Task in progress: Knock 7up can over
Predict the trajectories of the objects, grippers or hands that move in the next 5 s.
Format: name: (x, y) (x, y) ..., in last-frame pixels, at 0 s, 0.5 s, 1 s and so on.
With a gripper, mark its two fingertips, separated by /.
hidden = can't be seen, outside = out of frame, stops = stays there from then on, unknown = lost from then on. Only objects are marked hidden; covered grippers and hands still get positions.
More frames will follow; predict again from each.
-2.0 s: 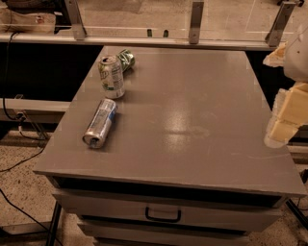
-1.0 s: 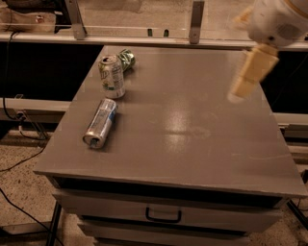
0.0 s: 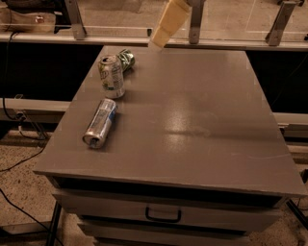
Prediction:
robot gripper: (154, 47)/(166, 0) (142, 55)/(158, 7) (116, 77)/(137, 27) (103, 77)/(128, 30) (101, 76)/(127, 29) (106, 80)/(129, 37) (109, 84)/(129, 48) (109, 85)/(129, 53) (106, 86)/(124, 56) (103, 89)/(120, 58) (102, 90)/(119, 60)

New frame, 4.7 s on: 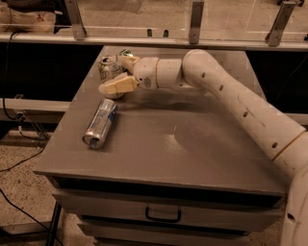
white and green 7up can: (112, 77) (112, 77) (112, 77) (113, 76) (115, 74) (133, 66) (153, 61) (169, 65) (175, 82) (169, 87) (158, 98)
robot gripper: (102, 89)/(119, 59) (102, 90)/(119, 61) (102, 90)/(119, 64) (103, 88)/(120, 66) (107, 82)/(123, 66) (124, 76)/(140, 58) (145, 73)/(159, 53) (162, 77)/(173, 55) (169, 94)/(177, 71) (163, 99)/(171, 76) (159, 98)/(162, 77)

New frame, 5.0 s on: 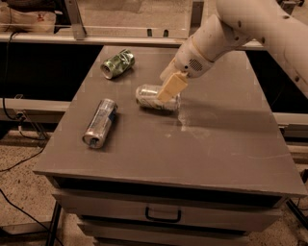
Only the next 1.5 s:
robot gripper: (159, 98)/(162, 77) (156, 106)/(167, 66) (164, 108)/(181, 62) (174, 109)/(192, 62)

